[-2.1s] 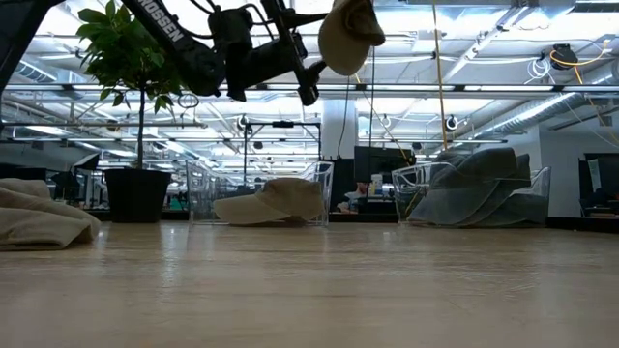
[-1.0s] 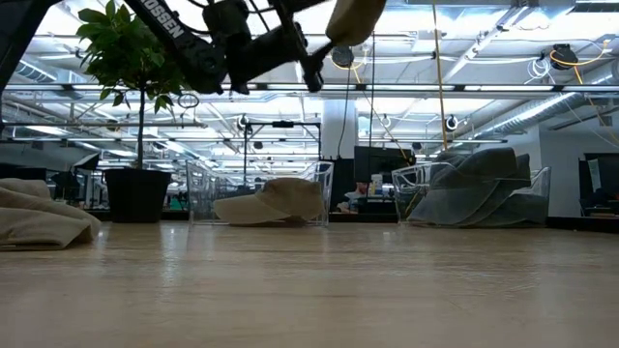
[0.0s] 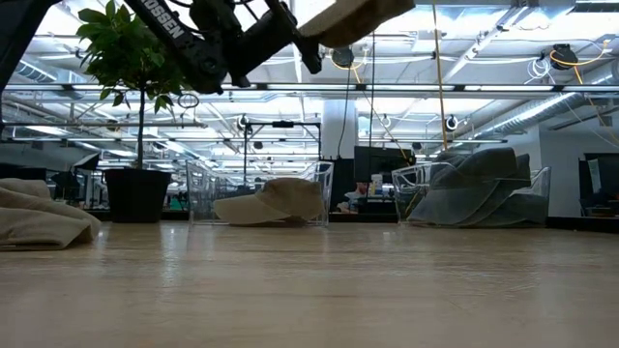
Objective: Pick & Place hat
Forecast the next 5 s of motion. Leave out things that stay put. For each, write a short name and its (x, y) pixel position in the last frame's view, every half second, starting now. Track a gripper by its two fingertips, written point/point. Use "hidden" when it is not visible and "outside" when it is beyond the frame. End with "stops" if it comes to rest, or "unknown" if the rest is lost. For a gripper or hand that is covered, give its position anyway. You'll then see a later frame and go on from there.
tan baseball cap: (360, 8) (363, 11) (366, 13) (366, 13) (367, 12) (365, 14) (354, 23) (322, 62) (275, 136) (264, 155) (279, 144)
robot's left gripper: (337, 2)/outside (338, 24)/outside (336, 32)/(322, 0) (329, 17)/(328, 15) (328, 17)/(328, 16) (328, 18)/(327, 16) (317, 29)/(316, 28) (293, 46)/(293, 45) (255, 104)/(255, 104) (240, 130)/(240, 129) (252, 115)/(253, 114)
robot's right gripper: outside outside outside outside outside outside outside/(403, 1) outside/(416, 9) (411, 4)/(414, 17) stops

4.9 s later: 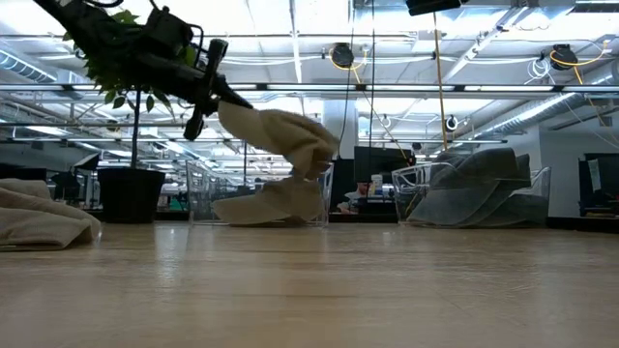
tan baseball cap: (283, 137) (260, 172) (262, 171) (272, 180) (275, 180) (274, 174) (273, 167) (271, 174) (271, 176) (272, 182) (274, 184)
robot's left gripper: (253, 105)/(253, 105) (237, 148)/(237, 147) (236, 147)/(237, 146) (250, 145)/(251, 144) (254, 165)/(261, 154) (247, 147)/(260, 119) (241, 139)/(253, 111) (206, 149)/(226, 129) (231, 103)/(245, 89) (246, 165)/(246, 164) (250, 180)/(251, 180)
robot's right gripper: (409, 3)/(412, 14) outside/(410, 8) outside/(409, 7) outside/(409, 5) stops

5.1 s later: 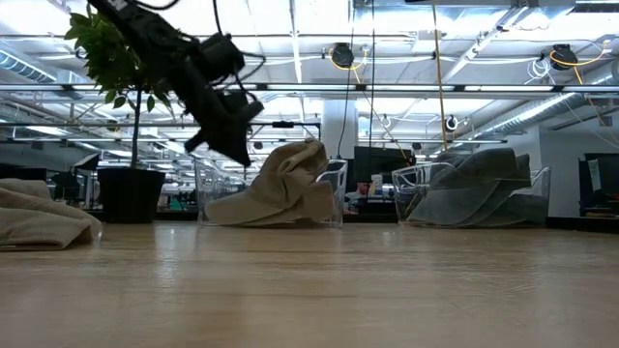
tan baseball cap: (35, 217) (35, 217) (35, 217) (35, 217) (35, 217) (35, 217) (35, 217) (34, 219) (32, 221) (53, 221) (76, 177)
robot's left gripper: (252, 166)/(253, 166) (261, 177)/(261, 177) (264, 154)/(264, 154) (193, 38)/(191, 28) (0, 98)/(7, 88) outside outside outside outside outside (69, 159)/(69, 159)
robot's right gripper: outside/(408, 2) outside/(408, 2) outside/(408, 2) outside/(408, 3) outside/(407, 6) (393, 12)/(400, 21) stops

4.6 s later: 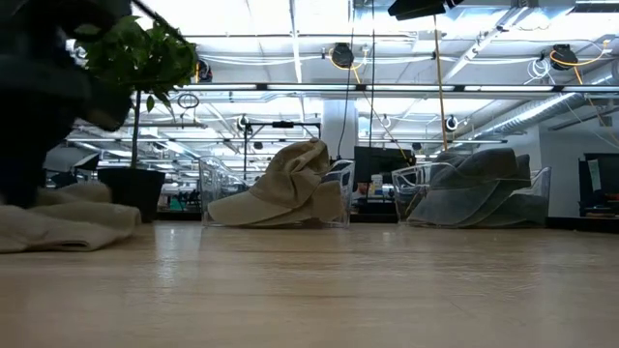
tan baseball cap: (58, 221) (80, 165) (109, 134) (142, 120) (182, 109) (230, 104) (279, 99) (274, 164) (255, 171) (250, 170) (250, 167)
tan baseball cap: (288, 205) (288, 205) (288, 205) (288, 205) (288, 205) (288, 205) (288, 205) (288, 205) (282, 205) (273, 205) (273, 205)
clear plastic bin: (277, 194) (277, 194) (277, 194) (277, 194) (277, 194) (277, 194) (277, 194) (277, 194) (271, 194) (261, 194) (261, 194)
robot's left gripper: (13, 213)/(13, 213) (75, 147)/(75, 147) (130, 93)/(130, 93) (166, 97)/(166, 97) (196, 71)/(196, 71) (261, 39)/(261, 39) (279, 70)/(279, 70) (277, 142)/(277, 142) (253, 179)/(252, 178) (250, 155)/(251, 153) (235, 128)/(237, 123)

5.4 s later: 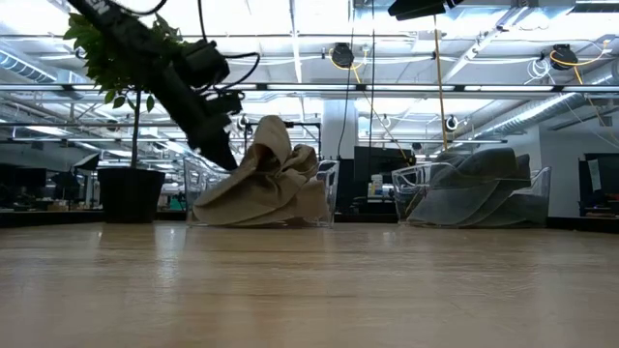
robot's left gripper: (238, 169)/(239, 169) (239, 170)/(240, 170) (236, 83)/(239, 80) (168, 40)/(168, 36) (165, 75)/(164, 71) (156, 71)/(153, 67) (160, 86)/(157, 82) stops
robot's right gripper: (392, 11)/(400, 20) (392, 11)/(400, 20) (392, 11)/(400, 20) (392, 11)/(400, 20) (392, 11)/(400, 20) (392, 11)/(400, 20) (392, 11)/(400, 20) (394, 7)/(398, 24) (463, 35)/(445, 67) (516, 12)/(477, 50) (506, 17)/(471, 55)

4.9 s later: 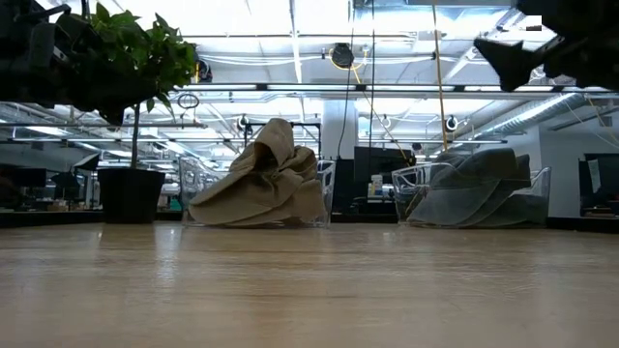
robot's right gripper: (508, 10)/(472, 48) (502, 37)/(468, 72) (480, 73)/(463, 102) stops

